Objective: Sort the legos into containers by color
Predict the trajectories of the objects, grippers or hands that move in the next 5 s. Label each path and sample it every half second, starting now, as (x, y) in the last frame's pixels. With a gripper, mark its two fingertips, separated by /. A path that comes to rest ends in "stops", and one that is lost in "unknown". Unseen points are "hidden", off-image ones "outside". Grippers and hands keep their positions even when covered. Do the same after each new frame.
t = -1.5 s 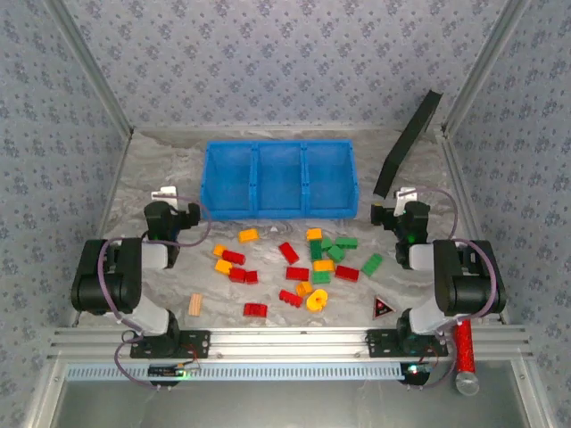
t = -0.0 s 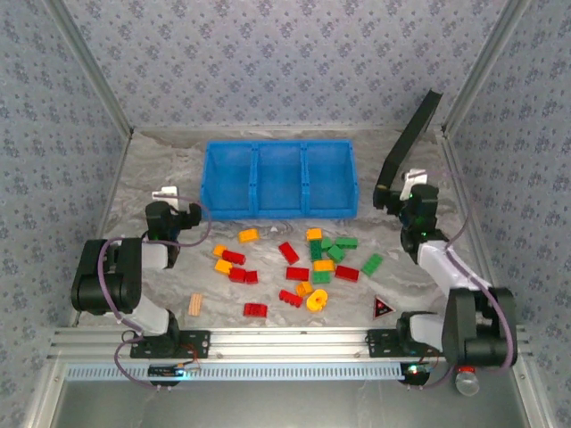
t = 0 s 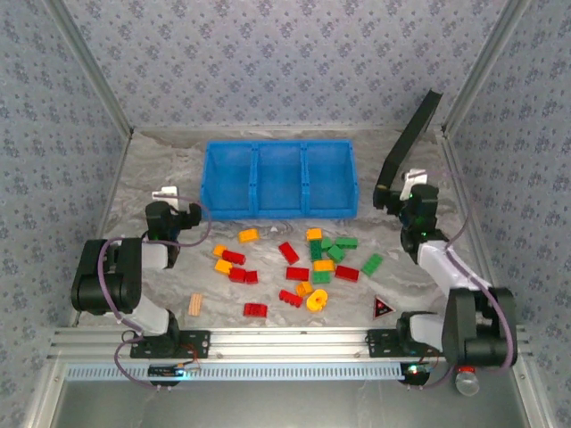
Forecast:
long green brick: (372, 264) (372, 264) (372, 264) (374, 267) hidden hidden hidden (335, 186) (335, 184) hidden hidden
robot's left gripper: (162, 205)/(192, 203) (177, 152)/(213, 154) (206, 176)/(240, 187) (200, 189)/(234, 202) (184, 233)/(219, 236) (191, 258)/(224, 256) (201, 265)/(230, 264) (206, 266)/(232, 265) (209, 272)/(228, 271) (214, 271)/(228, 270) (210, 264)/(221, 263)
robot's right gripper: (382, 188)/(414, 191) (370, 221)/(393, 236) (367, 253)/(385, 267) (372, 261)/(381, 267) (365, 221)/(374, 223) (337, 178)/(346, 175) (326, 179)/(336, 176) (326, 183)/(339, 179) (324, 182)/(338, 177) (318, 191)/(335, 184) (317, 204)/(334, 197)

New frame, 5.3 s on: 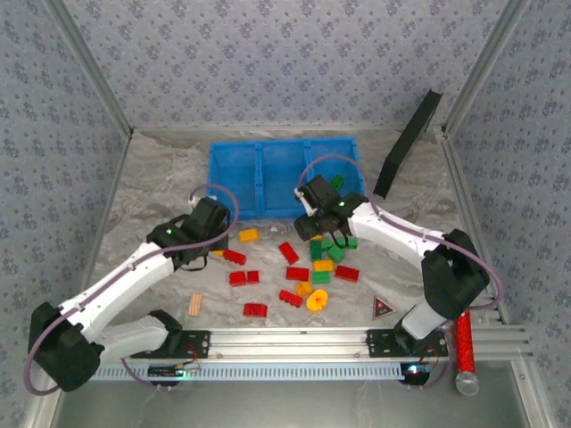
long red brick: (288, 252) hidden hidden hidden hidden hidden (276, 175) (278, 177) (281, 180) stops
robot's left gripper: (210, 234)/(221, 233) (223, 193)/(234, 192) (230, 196)/(240, 196) (226, 190)/(246, 189) (204, 191)/(228, 190) (188, 237)/(212, 228) (186, 253)/(206, 235) (192, 258)/(210, 236) (199, 264)/(216, 242) (205, 261)/(220, 242) (208, 263)/(221, 246)
robot's right gripper: (303, 228)/(320, 218) (286, 248)/(303, 237) (282, 256)/(299, 246) (284, 258)/(296, 250) (284, 253)/(291, 248) (280, 210)/(288, 205) (277, 180)/(285, 176) (278, 177)/(287, 172) (280, 177)/(291, 171) (278, 174)/(289, 168) (285, 171)/(297, 165)

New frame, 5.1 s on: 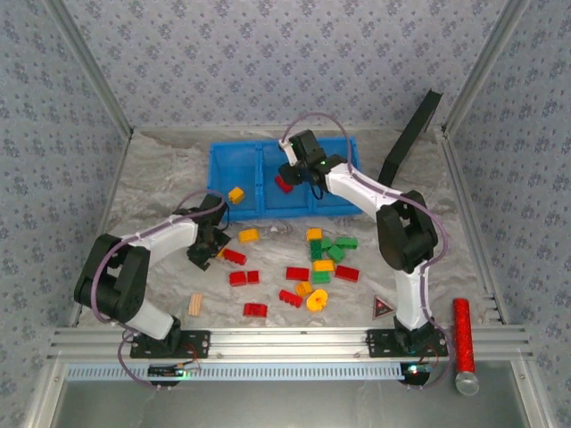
small yellow brick: (219, 251) (213, 258) hidden hidden hidden hidden (236, 184) stops
robot's left gripper: (208, 263)/(221, 246) (208, 263)/(217, 253) (218, 242)/(225, 236) (216, 194)/(224, 190) (225, 176)/(233, 173) (231, 175)/(239, 173) (228, 181)/(240, 178) (226, 164)/(240, 160) (211, 172)/(229, 169) (200, 212)/(219, 208) (216, 246)/(235, 240)
robot's right gripper: (286, 172)/(298, 165) (305, 179)/(318, 173) (326, 209)/(340, 205) (339, 232)/(358, 238) (351, 232)/(366, 247) (348, 232)/(359, 251) (342, 235)/(351, 253) (342, 239)/(344, 243) (350, 237)/(353, 241) (358, 195)/(363, 198) (333, 176)/(338, 176)

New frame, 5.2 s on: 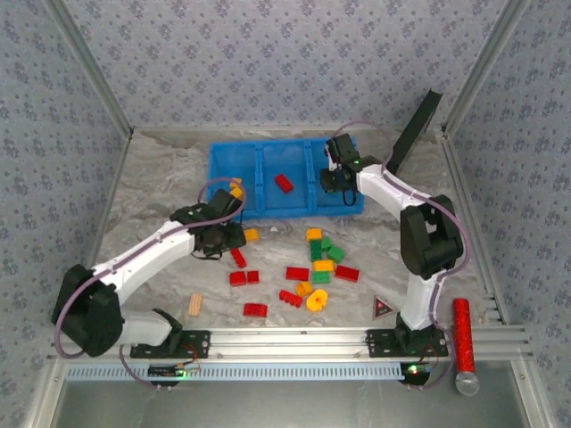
long red brick: (238, 257) (238, 257) (238, 257) (239, 258) (246, 240) (265, 206) (288, 188) (291, 191) (292, 195) stops
robot's left gripper: (219, 246)/(238, 240) (225, 255)/(243, 249) (229, 258)/(245, 253) (237, 260)/(244, 257) (246, 234)/(253, 232) (266, 194)/(273, 193) (289, 181)/(295, 180) (289, 191)/(295, 190) (286, 192)/(299, 191) (280, 189)/(296, 189) (264, 189)/(281, 189)
robot's right gripper: (328, 182)/(334, 181) (326, 184)/(339, 182) (326, 179)/(343, 177) (334, 202)/(355, 200) (341, 247)/(362, 248) (347, 263)/(367, 269) (348, 265)/(367, 273) (343, 265)/(363, 274) (339, 252)/(358, 260) (332, 251)/(351, 259) (328, 252)/(346, 259)

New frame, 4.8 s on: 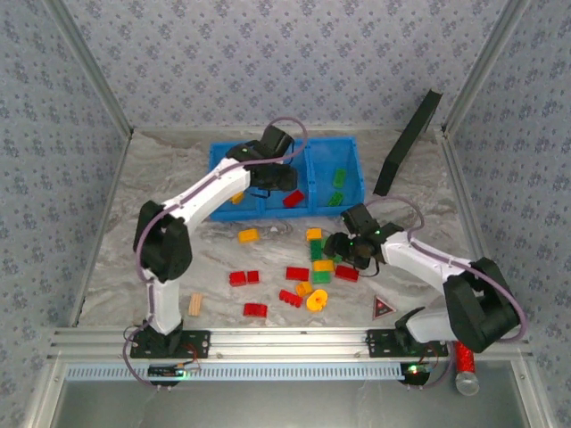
small green brick: (335, 253) hidden hidden hidden hidden hidden hidden hidden (323, 185) stops
robot's left gripper: (274, 183)/(291, 183) (256, 195)/(274, 195) (247, 206)/(265, 207) (238, 223)/(256, 223) (232, 239)/(254, 237) (237, 238)/(261, 237) (236, 238)/(259, 235) (238, 237)/(260, 233) (237, 239)/(257, 234) (238, 240)/(254, 235) (225, 236)/(242, 232)
robot's right gripper: (329, 251)/(348, 259) (328, 251)/(345, 258) (333, 254)/(345, 257) (336, 245)/(345, 247) (336, 195)/(347, 195) (332, 174)/(341, 173) (331, 177)/(342, 176) (328, 177)/(340, 176) (329, 176)/(342, 175) (333, 181)/(347, 180) (310, 221)/(326, 211)

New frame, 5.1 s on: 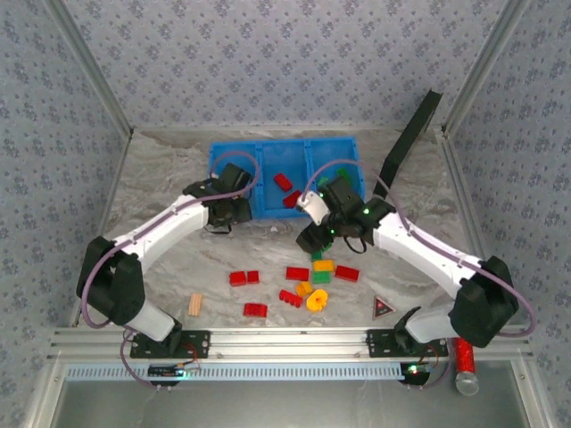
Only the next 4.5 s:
long red brick: (297, 274) (297, 274) (297, 274) (297, 274) (297, 270) (298, 262) hidden hidden hidden hidden
robot's left gripper: (226, 218)/(243, 214) (227, 187)/(242, 183) (228, 187)/(245, 184) (225, 187)/(246, 183) (219, 168)/(245, 162) (214, 164)/(241, 157) (220, 188)/(249, 189) (229, 223)/(256, 232) (264, 252)/(289, 267) (307, 281)/(328, 301)
robot's right gripper: (301, 240)/(317, 224) (297, 284)/(299, 250) (293, 286)/(294, 254) (292, 279)/(292, 254) (292, 279)/(291, 262) (293, 265)/(294, 258) (295, 193)/(298, 186) (281, 174)/(285, 167) (280, 183)/(284, 177) (279, 186)/(286, 177)

